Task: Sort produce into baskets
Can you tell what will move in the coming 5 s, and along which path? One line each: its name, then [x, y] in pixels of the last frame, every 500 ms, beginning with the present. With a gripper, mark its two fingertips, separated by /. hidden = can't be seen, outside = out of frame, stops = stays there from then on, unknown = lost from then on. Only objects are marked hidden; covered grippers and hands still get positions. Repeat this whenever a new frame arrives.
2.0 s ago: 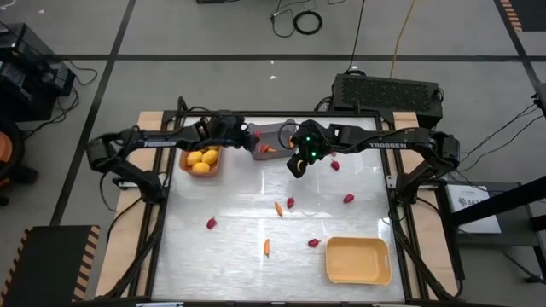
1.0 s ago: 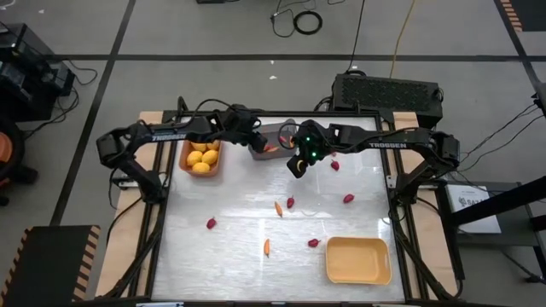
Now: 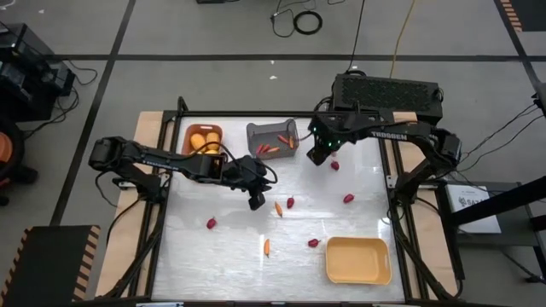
red chili pepper: [333, 153] [333, 153] [333, 153] hidden hidden hidden [286, 146] stops
robot's left gripper: [269, 183]/[271, 188] [269, 191]/[271, 196] [268, 193]/[270, 197] [252, 209]/[254, 214] [247, 213]/[249, 217] [251, 218]/[253, 225] [256, 225]/[258, 233] [264, 232]/[263, 241] [252, 241]/[250, 250] [240, 241]/[237, 249] [230, 233]/[226, 241]
robot's right gripper: [321, 151]/[324, 148] [327, 148]/[331, 145] [326, 151]/[329, 148] [316, 142]/[316, 142] [288, 136]/[289, 136] [283, 136]/[285, 135] [279, 172]/[281, 169] [282, 197]/[284, 193] [276, 209]/[279, 206] [273, 214]/[276, 210] [271, 195]/[271, 194]

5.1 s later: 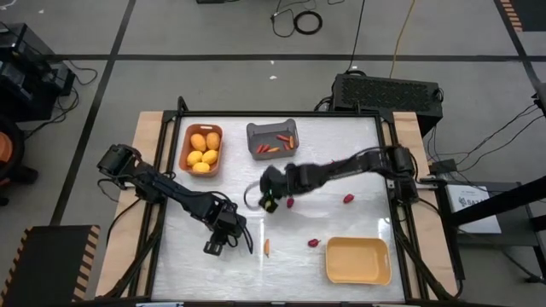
robot's left gripper: [230, 233]/[227, 241] [230, 227]/[228, 235] [235, 223]/[234, 231] [236, 220]/[235, 228] [245, 226]/[239, 233] [267, 238]/[260, 243] [276, 248]/[268, 253] [271, 246]/[263, 251] [267, 246]/[260, 250] [264, 236]/[264, 237] [273, 168]/[273, 169]
robot's right gripper: [271, 188]/[271, 188] [269, 152]/[270, 152] [269, 139]/[270, 139] [275, 137]/[279, 134] [274, 164]/[278, 161] [295, 202]/[300, 197] [313, 228]/[318, 223] [314, 227]/[319, 222] [313, 226]/[318, 221] [313, 225]/[318, 220] [309, 216]/[314, 212]

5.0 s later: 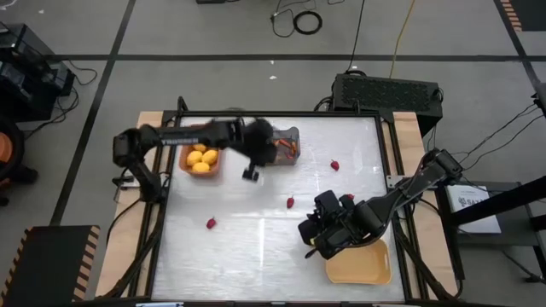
robot's left gripper: [273, 163]/[272, 164] [263, 132]/[263, 135] [262, 134]/[262, 142] [248, 171]/[248, 178] [250, 182]/[252, 188] [248, 186]/[251, 192] [247, 192]/[249, 199] [247, 194]/[249, 201] [246, 196]/[248, 203] [244, 196]/[245, 203] [250, 190]/[250, 199]
robot's right gripper: [308, 215]/[314, 211] [304, 208]/[310, 206] [320, 211]/[326, 208] [346, 184]/[350, 180] [349, 188]/[353, 182] [344, 197]/[353, 183] [344, 202]/[354, 190] [342, 202]/[351, 192] [345, 203]/[352, 196] [333, 207]/[339, 202] [338, 248]/[347, 244]

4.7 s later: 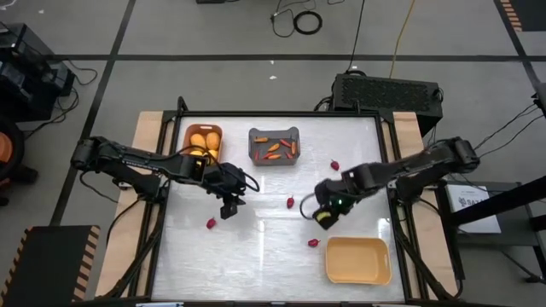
plump dark red pepper: [334, 165] [334, 165] [334, 165] [334, 165] [334, 165] [334, 165] [334, 165] [334, 165] [329, 170] [331, 204] [347, 252]
robot's left gripper: [244, 195]/[245, 203] [256, 182]/[256, 191] [262, 183]/[261, 193] [260, 186]/[259, 195] [259, 185]/[260, 194] [257, 176]/[259, 184] [257, 173]/[260, 181] [255, 174]/[258, 182] [253, 175]/[255, 183] [252, 176]/[254, 185] [255, 189]/[255, 198]
robot's right gripper: [326, 220]/[333, 215] [347, 258]/[357, 256] [351, 258]/[366, 255] [337, 226]/[352, 222] [328, 171]/[340, 166] [330, 161]/[340, 157] [327, 164]/[338, 159] [328, 166]/[337, 163] [325, 169]/[329, 167] [321, 202]/[325, 201] [347, 258]/[352, 257]

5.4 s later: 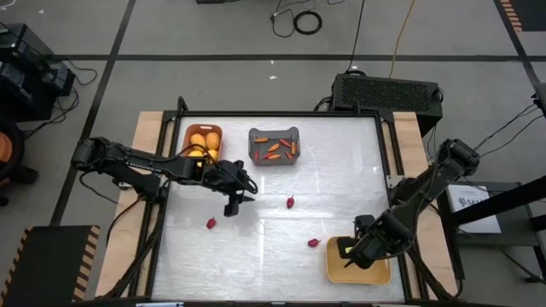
plump dark red pepper: [290, 202] [290, 202] hidden hidden hidden hidden hidden hidden hidden [336, 274] [337, 273]
robot's left gripper: [255, 191]/[254, 200] [256, 192]/[255, 201] [256, 191]/[256, 200] [237, 196]/[237, 204] [238, 197]/[238, 205] [239, 196]/[238, 205] [244, 196]/[243, 205] [248, 196]/[247, 204] [254, 195]/[254, 203] [254, 197]/[255, 204] [215, 204]/[220, 210]
robot's right gripper: [358, 255]/[366, 255] [345, 246]/[356, 244] [300, 203]/[309, 202] [288, 196]/[297, 196] [284, 200]/[293, 199] [288, 206]/[293, 204] [294, 217]/[298, 215] [341, 240]/[346, 238] [354, 246]/[359, 243] [352, 254]/[359, 246] [323, 240]/[327, 230]

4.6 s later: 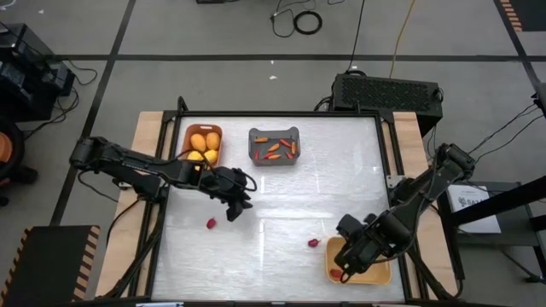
plump dark red pepper: [211, 223] [211, 223] hidden hidden hidden hidden hidden [288, 218] hidden hidden hidden
robot's left gripper: [251, 199]/[253, 206] [211, 205]/[217, 211] [207, 214]/[216, 223] [207, 218]/[217, 228] [207, 218]/[216, 227] [210, 220]/[213, 224] [258, 223]/[259, 228] [313, 227]/[311, 236] [341, 227]/[340, 236] [300, 208]/[300, 220] [299, 208]/[300, 224]
robot's right gripper: [347, 253]/[353, 244] [319, 237]/[322, 227] [313, 225]/[316, 215] [311, 221]/[314, 211] [311, 221]/[314, 211] [311, 221]/[314, 211] [330, 230]/[334, 220] [355, 247]/[362, 239] [372, 255]/[378, 247] [363, 248]/[369, 239] [361, 246]/[366, 238]

